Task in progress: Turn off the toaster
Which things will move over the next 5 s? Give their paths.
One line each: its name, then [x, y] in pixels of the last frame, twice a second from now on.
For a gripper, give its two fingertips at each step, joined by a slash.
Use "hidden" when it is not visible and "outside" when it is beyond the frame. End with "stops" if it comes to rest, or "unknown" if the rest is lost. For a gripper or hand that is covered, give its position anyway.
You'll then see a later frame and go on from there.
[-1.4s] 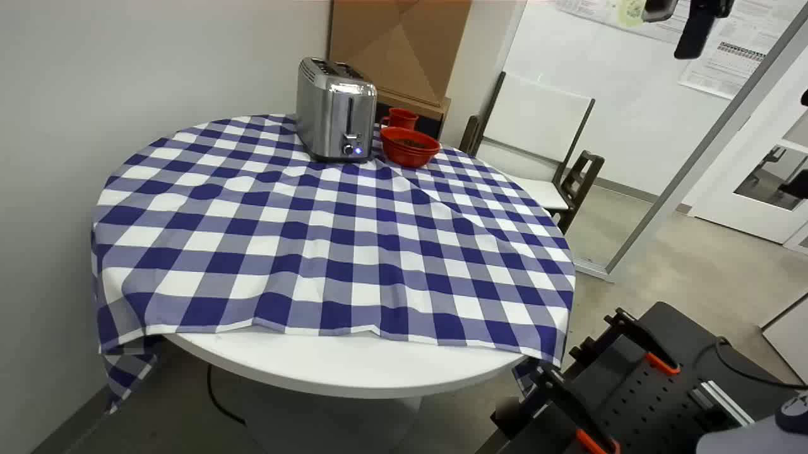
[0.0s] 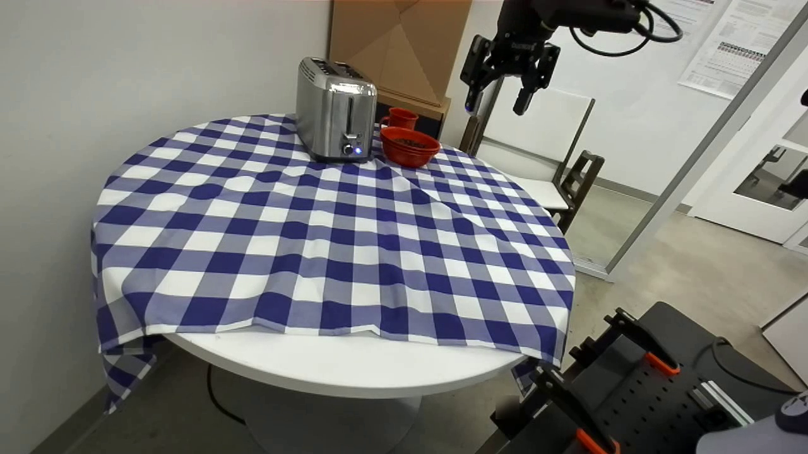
gripper: [515, 112]/[472, 113] [466, 126]/[427, 128] [424, 144]/[388, 149] [404, 147]/[370, 153] [398, 144]/[365, 150] [399, 147]/[366, 152] [399, 150]/[366, 155] [400, 162]/[368, 168] [396, 157]/[364, 162] [391, 154]/[359, 158] [391, 153]/[358, 157]

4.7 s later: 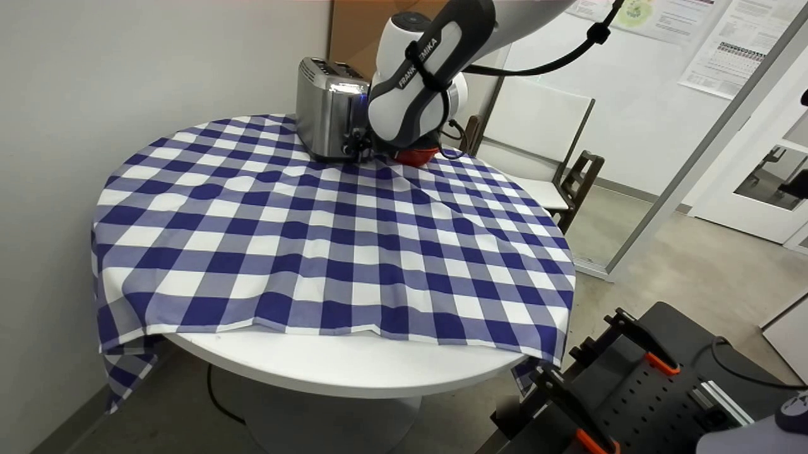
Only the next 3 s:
toaster lever: [351, 136] [348, 133] [348, 105] stops
gripper: [391, 155]/[359, 159] [390, 151]/[358, 155] [390, 146]/[357, 150] [376, 161]/[341, 161] [399, 165]/[363, 162] [466, 169]/[431, 168] [523, 165]/[487, 160]

